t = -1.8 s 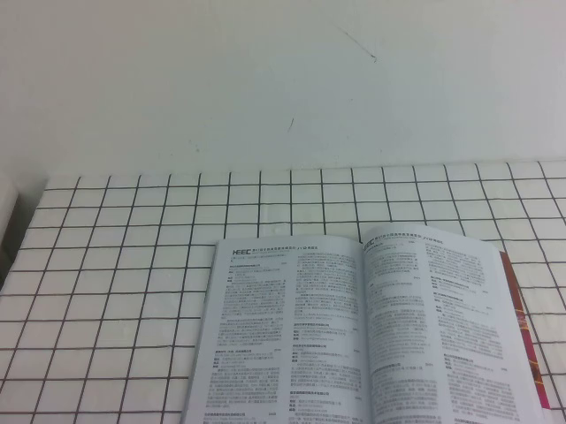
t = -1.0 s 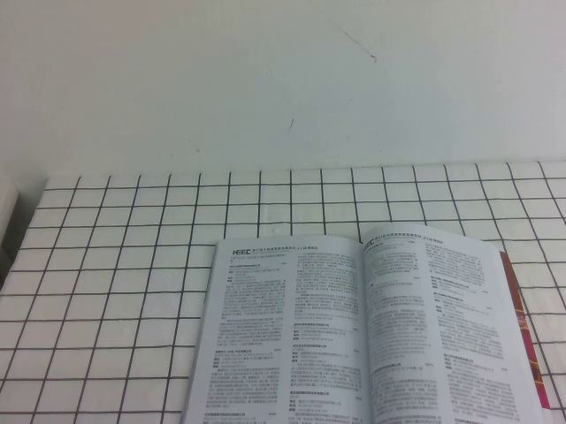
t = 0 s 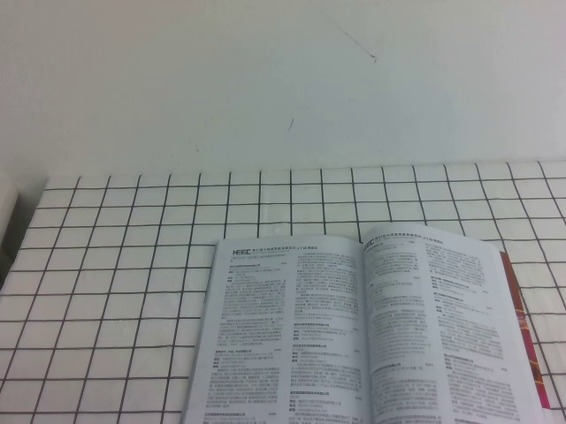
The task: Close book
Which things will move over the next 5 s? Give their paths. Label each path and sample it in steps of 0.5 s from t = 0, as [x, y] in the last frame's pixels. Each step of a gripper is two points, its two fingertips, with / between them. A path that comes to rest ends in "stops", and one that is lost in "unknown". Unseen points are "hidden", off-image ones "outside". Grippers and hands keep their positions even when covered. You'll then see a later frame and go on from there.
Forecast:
white catalog book: [364, 331] [364, 331] [364, 331] [364, 331] [364, 331] [364, 331] [364, 331] [369, 331] [372, 331] [375, 329] [381, 326]
left gripper: outside outside outside outside outside outside [109, 328]/[108, 342] [141, 324]/[138, 348] [172, 336]/[168, 364] [201, 339]/[195, 367] [261, 321]/[254, 346]
right gripper: outside outside outside outside outside outside [455, 363]/[481, 391] [435, 392]/[452, 408] [429, 399]/[446, 412] [428, 398]/[446, 413] [430, 393]/[446, 407]

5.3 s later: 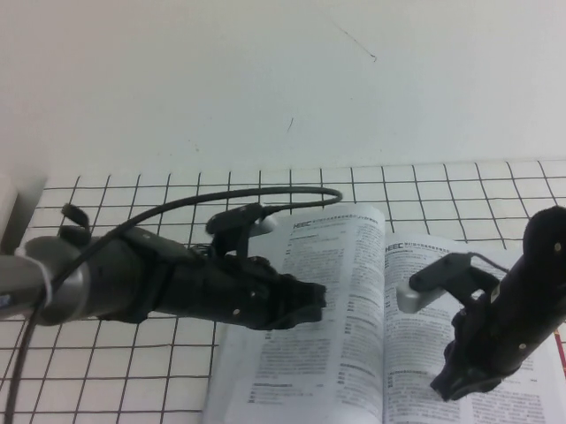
white catalog book: [386, 323] [375, 328] [379, 327] [388, 325] [391, 327] [392, 326] [403, 323] [431, 322] [458, 322] [471, 332] [477, 337]
left gripper: [324, 294]/[320, 313] [331, 294]/[326, 307] [254, 291]/[250, 303] [236, 300]/[230, 316] [258, 299]/[246, 322] [243, 306]/[224, 331] [272, 296]/[254, 320] [327, 265]/[316, 288] [382, 235]/[378, 256] [254, 194]/[248, 223] outside
right gripper: [433, 386]/[447, 398] [426, 328]/[446, 349] [393, 346]/[414, 362] [402, 363]/[425, 378] [401, 363]/[425, 378] [401, 362]/[425, 378] [414, 337]/[438, 353] [483, 210]/[501, 228] [551, 83]/[564, 102] outside outside

